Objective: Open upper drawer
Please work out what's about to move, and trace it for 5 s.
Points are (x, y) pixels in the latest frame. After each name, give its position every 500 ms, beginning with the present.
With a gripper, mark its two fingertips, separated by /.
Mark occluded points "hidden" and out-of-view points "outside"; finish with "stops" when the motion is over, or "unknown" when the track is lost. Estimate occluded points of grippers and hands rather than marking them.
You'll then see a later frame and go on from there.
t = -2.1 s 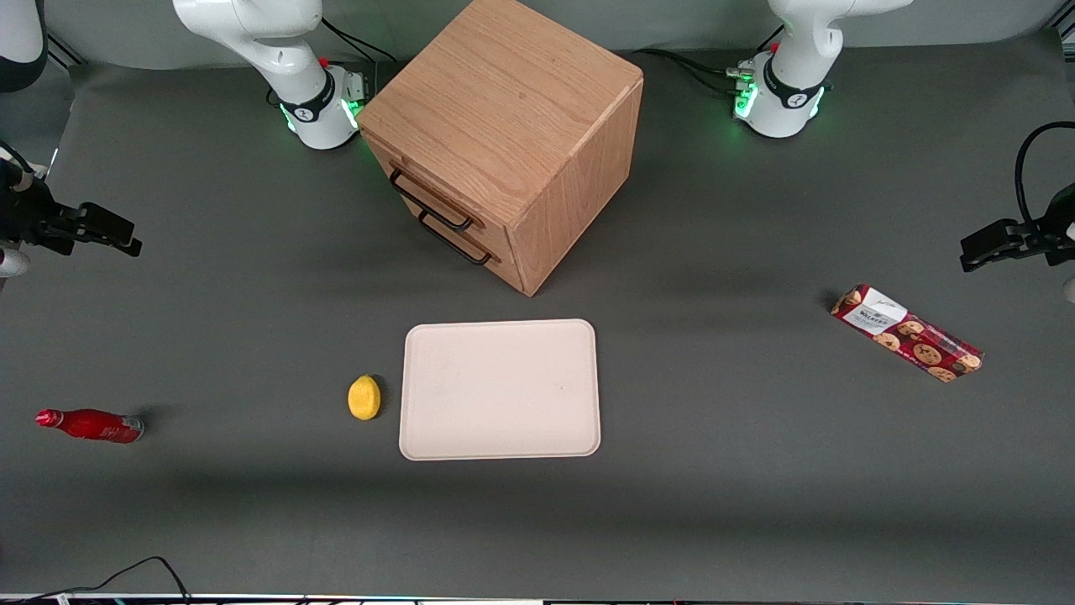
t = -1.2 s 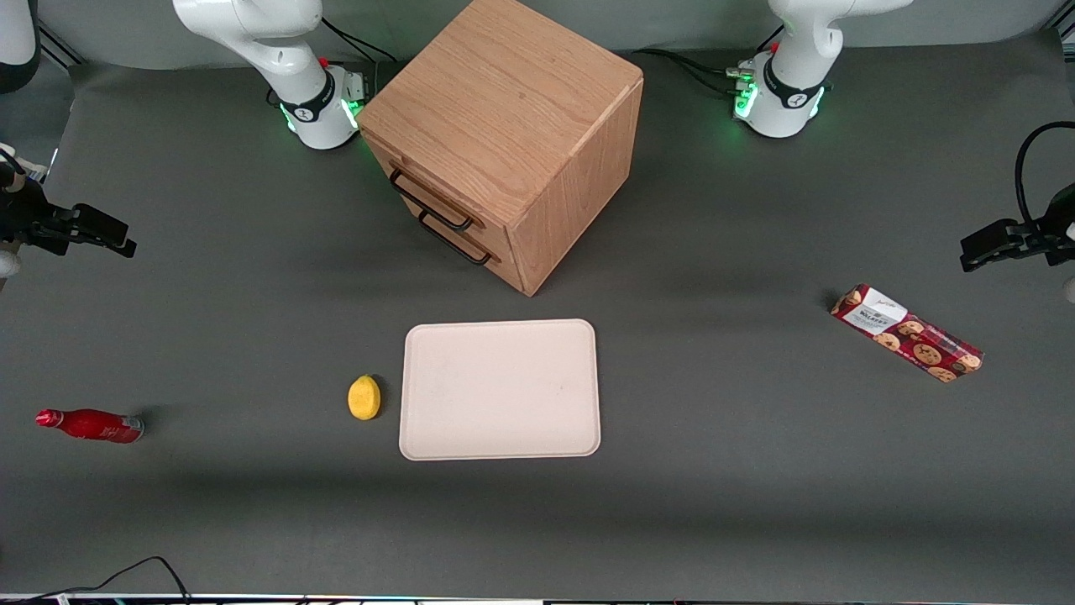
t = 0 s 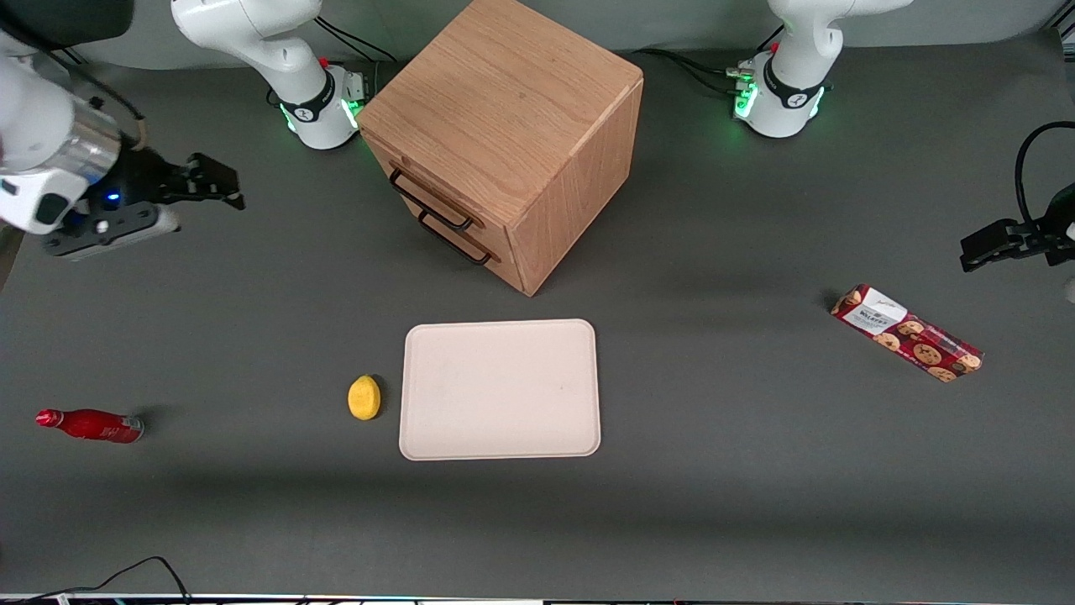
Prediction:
wooden upper drawer with black handle: (492, 146) (492, 146) (492, 146) (492, 146) (492, 146) (492, 146) (492, 146) (492, 146) (490, 148) (485, 154) (476, 164)
gripper: (180, 225)/(239, 206) (264, 205)/(320, 174) (326, 193)/(377, 156) (355, 209)/(398, 167) (374, 228)/(412, 188) (384, 237)/(420, 199) (392, 239)/(426, 202) (395, 238)/(427, 199) (398, 244)/(429, 206) (394, 250)/(423, 211) (384, 262)/(413, 222)

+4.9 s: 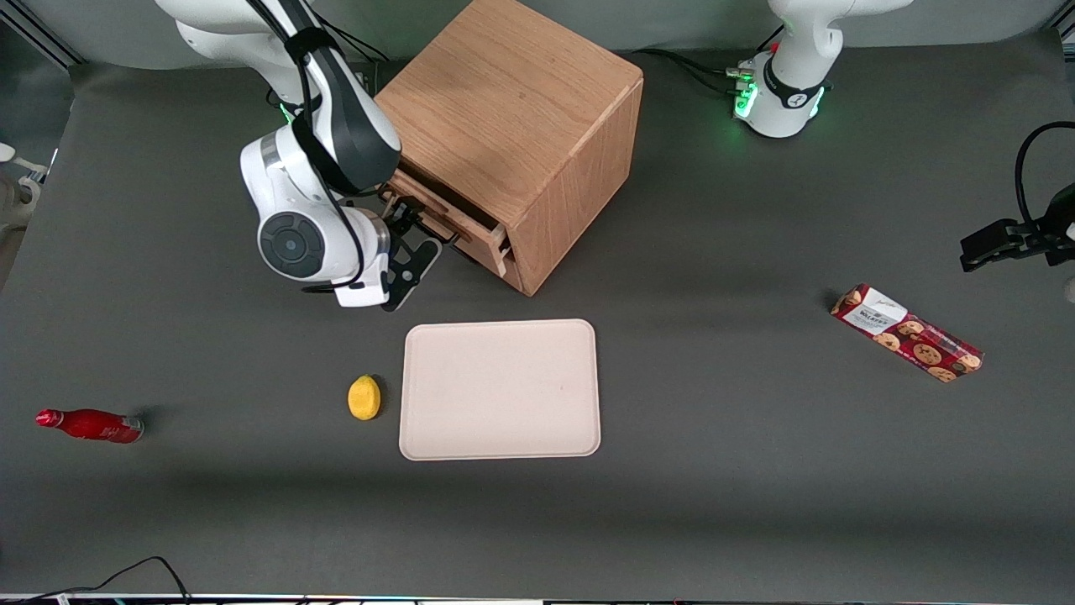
wooden upper drawer with black handle: (479, 161) (467, 174) (458, 183) (451, 191) (442, 201) (433, 210) (425, 219) (418, 227) (412, 233) (408, 237) (405, 240)
gripper: (387, 258)/(416, 218) (380, 272)/(409, 231) (371, 285)/(399, 243) (363, 295)/(389, 253) (349, 308)/(376, 266) (343, 321)/(369, 278) (334, 329)/(360, 286) (326, 336)/(351, 292) (310, 347)/(335, 303) (303, 351)/(329, 308) (296, 356)/(324, 311)

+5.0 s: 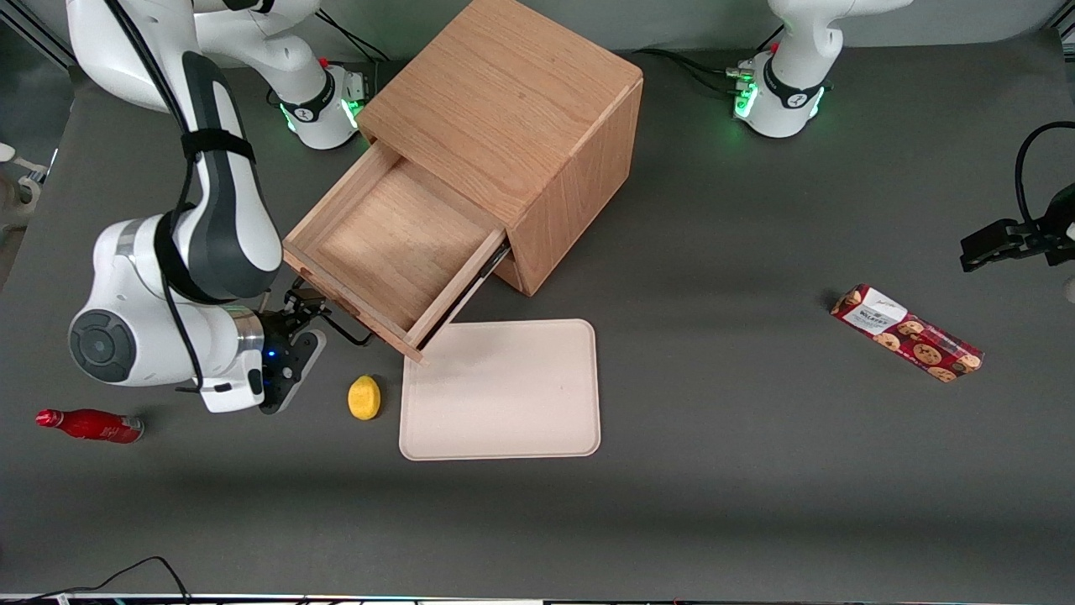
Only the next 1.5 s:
gripper: (297, 357)/(325, 312) (260, 313)/(312, 288) (194, 291)/(257, 279) (139, 247)/(199, 245)

